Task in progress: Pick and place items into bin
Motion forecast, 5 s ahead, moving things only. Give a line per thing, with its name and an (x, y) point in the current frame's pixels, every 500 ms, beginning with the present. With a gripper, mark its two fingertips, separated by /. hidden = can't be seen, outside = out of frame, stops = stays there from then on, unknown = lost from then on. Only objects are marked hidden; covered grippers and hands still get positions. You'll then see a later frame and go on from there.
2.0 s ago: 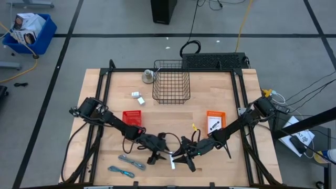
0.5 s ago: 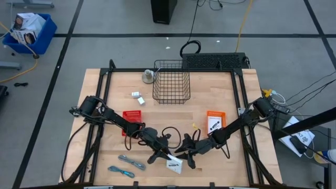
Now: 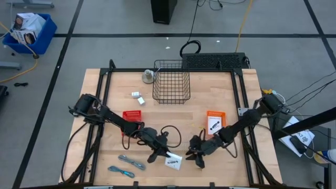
white product box: (174, 161) (175, 153) (177, 148) (178, 145) (190, 136) (207, 123) (218, 119) (216, 121) (214, 123) stops
robot's left gripper: (171, 155)/(171, 157) (173, 147)/(172, 148) (174, 143)/(173, 145) (174, 141)/(174, 143) (174, 140)/(173, 145) (174, 143)/(173, 148) (174, 143)/(173, 148) (174, 143)/(173, 148) (174, 143)/(173, 148) (173, 142)/(172, 147) (171, 144)/(170, 149)
robot's right gripper: (184, 159)/(184, 155) (183, 155)/(183, 150) (179, 150)/(180, 142) (180, 147)/(180, 146) (191, 140)/(191, 139) (208, 127)/(208, 127) (220, 122)/(221, 121) (219, 121)/(220, 121) (215, 126)/(218, 125) (218, 129)/(220, 128) (208, 137)/(206, 133)

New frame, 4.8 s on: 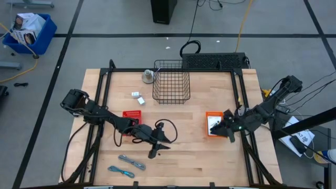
grey bundled cable: (132, 162) (132, 162) (132, 162) (132, 162) (132, 162) (132, 162) (133, 162) (132, 150) (131, 138) (132, 123) (132, 121)
robot's left gripper: (172, 143)/(171, 148) (169, 150)/(168, 155) (164, 158)/(163, 164) (148, 161)/(147, 166) (143, 166)/(142, 171) (143, 166)/(142, 173) (144, 162)/(144, 169) (147, 163)/(147, 164) (146, 141)/(146, 142) (142, 114)/(142, 115) (139, 111)/(140, 112)
robot's right gripper: (212, 131)/(212, 129) (207, 149)/(204, 145) (191, 155)/(189, 150) (177, 156)/(176, 151) (178, 153)/(177, 148) (178, 153)/(177, 148) (178, 153)/(177, 148) (178, 153)/(177, 148) (178, 153)/(177, 148) (179, 156)/(178, 151) (179, 156)/(178, 151)

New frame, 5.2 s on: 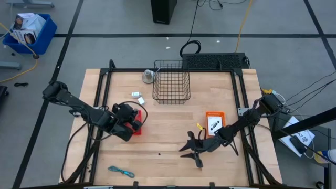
teal bundled cable: (121, 172) (121, 172) (121, 172) (121, 172) (121, 172) (121, 171) (122, 171) (124, 169) (131, 160) (131, 131) (133, 121)
robot's left gripper: (137, 111)/(138, 111) (133, 113)/(135, 114) (131, 115)/(137, 119) (137, 142)/(138, 150) (136, 162)/(135, 171) (132, 172)/(131, 180) (133, 170)/(132, 178) (136, 170)/(136, 170) (143, 161)/(143, 161) (140, 127)/(141, 128) (140, 115)/(141, 115)
robot's right gripper: (180, 156)/(179, 151) (180, 157)/(179, 152) (180, 157)/(179, 152) (180, 157)/(179, 152) (180, 156)/(179, 151) (179, 155)/(179, 150) (179, 155)/(179, 150) (180, 155)/(179, 150) (193, 145)/(191, 139) (202, 135)/(200, 129) (215, 134)/(213, 129)

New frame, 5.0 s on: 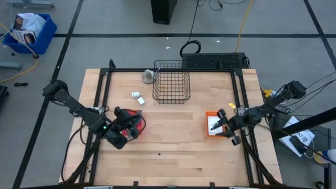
robot's left gripper: (141, 116)/(141, 116) (137, 109)/(137, 109) (133, 107)/(137, 110) (129, 94)/(136, 97) (131, 89)/(136, 95) (132, 89)/(135, 94) (134, 88)/(137, 94) (132, 88)/(134, 94) (133, 91)/(135, 97) (132, 93)/(133, 99) (130, 94)/(131, 97)
robot's right gripper: (215, 135)/(212, 131) (211, 126)/(210, 122) stops

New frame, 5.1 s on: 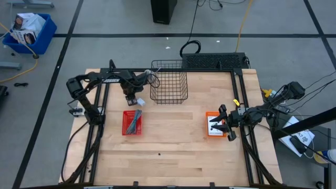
small white charger: hidden hidden (155, 74) (163, 79) (165, 84) (170, 86) (174, 88) stops
robot's left gripper: (127, 94)/(128, 97) (129, 90)/(130, 94) (147, 75)/(149, 79) (161, 78)/(163, 82) (165, 85)/(166, 88) (165, 83)/(168, 87) (164, 79)/(166, 84) (145, 83)/(147, 88) (137, 91)/(139, 96) (136, 97)/(139, 101) (139, 98)/(143, 105)

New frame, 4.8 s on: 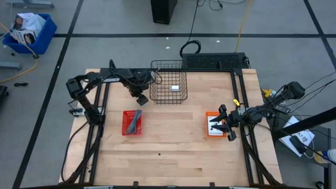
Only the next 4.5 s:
small white charger: (141, 102) (141, 102) (140, 103) hidden (146, 98) (147, 98) (147, 97) (148, 96) (147, 97) (145, 97)
robot's left gripper: (138, 97)/(142, 102) (139, 97)/(144, 104) (137, 99)/(142, 106) (138, 99)/(142, 104) (140, 102)/(140, 102) (137, 99)/(139, 104) (142, 95)/(144, 103) (146, 94)/(148, 100) (147, 97)/(148, 100) (144, 100)/(145, 102)

